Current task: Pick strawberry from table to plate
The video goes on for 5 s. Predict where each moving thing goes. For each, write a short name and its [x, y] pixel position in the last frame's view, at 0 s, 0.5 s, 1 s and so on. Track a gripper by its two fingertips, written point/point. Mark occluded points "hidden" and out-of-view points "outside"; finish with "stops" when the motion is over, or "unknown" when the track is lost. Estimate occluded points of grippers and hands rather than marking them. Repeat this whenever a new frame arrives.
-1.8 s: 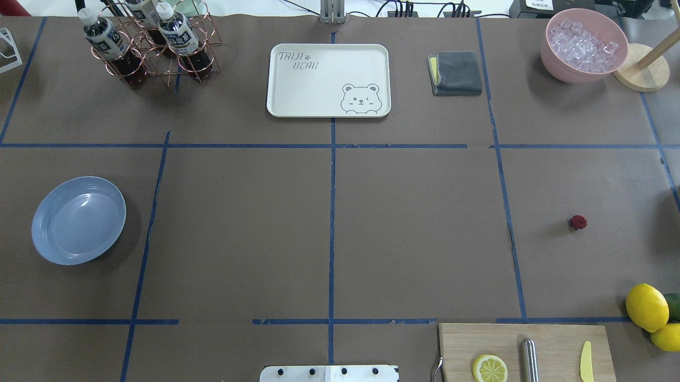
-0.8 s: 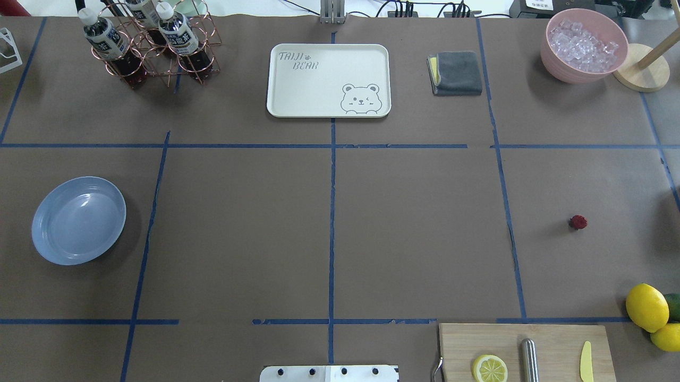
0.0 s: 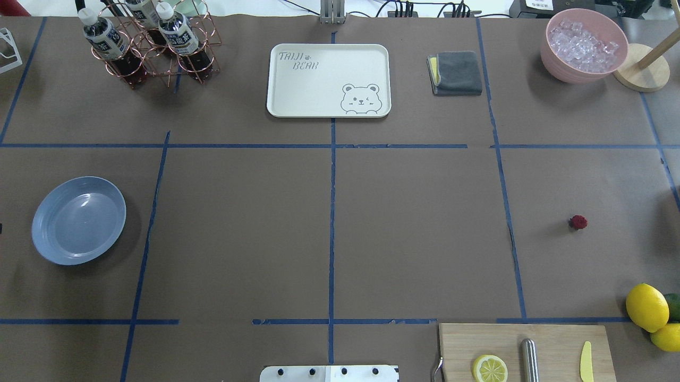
blue plate: [79, 221] [79, 221] [79, 221] [79, 221] [79, 221] [79, 221] [83, 221] [102, 193] [132, 147] [248, 162] [311, 181]
robot's left gripper: outside outside/[31, 220] [19, 207]/[50, 203] [25, 210]/[54, 207] [25, 220]/[53, 217] [31, 226]/[51, 224] [43, 223]/[47, 223] [38, 228]/[39, 228] [71, 166]/[73, 165] [195, 166]/[197, 165] [277, 204]/[278, 203]

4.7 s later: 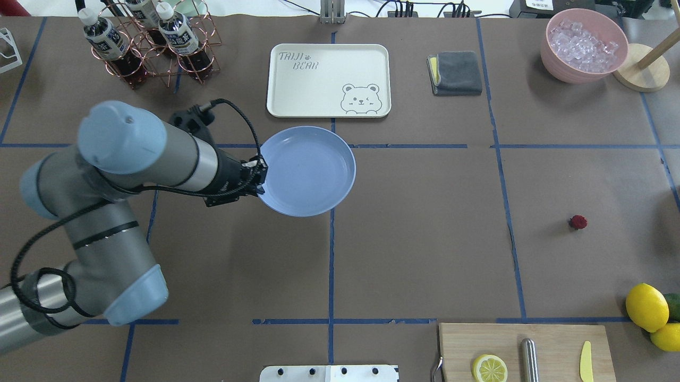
blue plate: [306, 171] [315, 189] [324, 207] [328, 216] stops
robot's left gripper: [252, 188]/[254, 187] [280, 211]/[282, 210] [289, 228]/[290, 227] [277, 229]/[299, 218] [223, 183]/[265, 166] [150, 127]/[201, 114] [101, 95]/[157, 87] [90, 88]/[147, 80] stops
robot's right gripper: outside outside outside outside outside [630, 149]/[670, 149] [575, 181]/[614, 182] [564, 203]/[602, 202] [560, 210]/[597, 208] [559, 214]/[591, 212] [559, 218]/[587, 216]

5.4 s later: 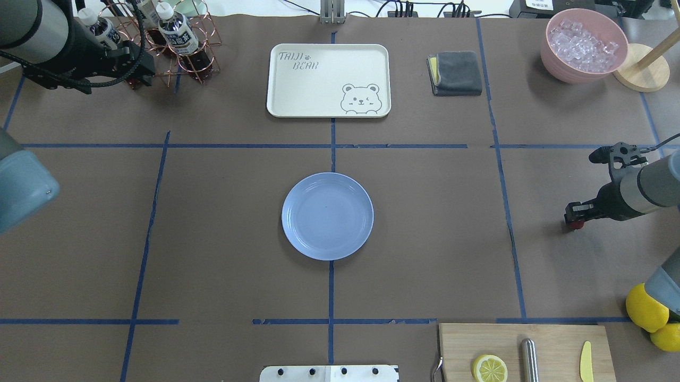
red strawberry: [575, 222] [560, 200] [504, 178] [431, 178] [368, 201] [331, 218] stops
robot's left gripper: [89, 86]/[146, 80] [85, 83]/[143, 77] [47, 71]/[106, 75] outside/[24, 67] outside outside outside outside outside outside outside
robot's right gripper: [566, 218]/[578, 217] [560, 205]/[574, 203] [495, 162]/[510, 162] [408, 174]/[424, 176] [341, 202]/[356, 203] [317, 215]/[331, 216] [322, 219]/[335, 220] [317, 217]/[339, 218] [318, 191]/[360, 194] [414, 157]/[461, 152] [544, 133]/[590, 124]

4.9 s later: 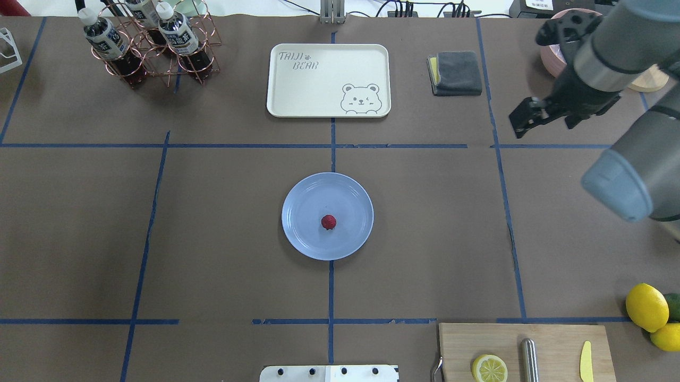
robot's right gripper: [513, 135]/[560, 126] [634, 145]/[678, 137] outside outside outside outside outside outside outside outside outside

